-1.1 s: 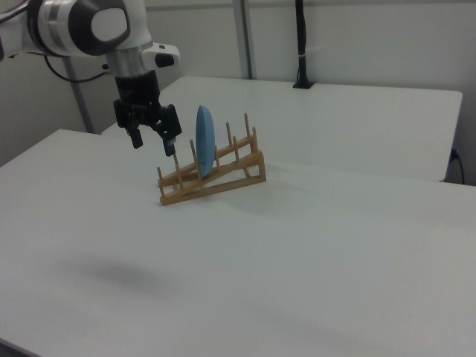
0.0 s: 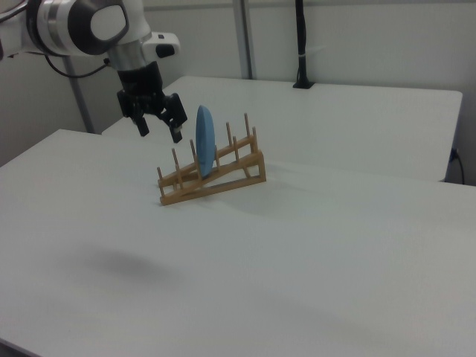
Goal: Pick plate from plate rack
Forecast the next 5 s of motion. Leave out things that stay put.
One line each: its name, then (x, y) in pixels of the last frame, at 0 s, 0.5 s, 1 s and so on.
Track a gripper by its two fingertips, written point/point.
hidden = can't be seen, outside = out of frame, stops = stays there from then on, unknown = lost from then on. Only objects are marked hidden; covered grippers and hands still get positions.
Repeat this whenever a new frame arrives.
blue plate: (205, 141) (205, 141) (205, 141) (205, 141) (205, 141) (203, 138) (200, 128) (197, 119) (175, 148) (142, 199) (131, 236)
gripper: (177, 142)/(147, 136) (196, 120)/(167, 122) (208, 121)/(191, 126) (213, 130)/(202, 134) (213, 131)/(208, 133) (211, 128)/(210, 128) (211, 108)/(210, 109) (216, 100)/(214, 100) (200, 141)/(198, 141) (176, 194)/(173, 194) (173, 232)/(171, 232)

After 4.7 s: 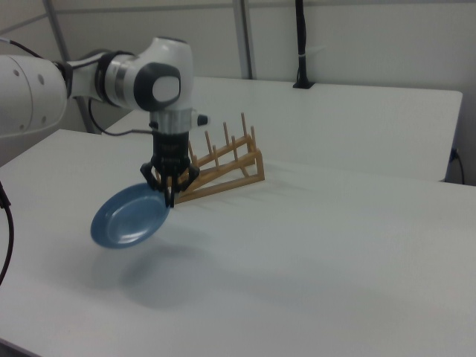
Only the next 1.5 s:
blue plate: (131, 216) (131, 246) (132, 262) (132, 263)
gripper: (172, 206)/(169, 206) (174, 241)/(172, 241) (180, 245)/(164, 245) (190, 204)/(155, 204)

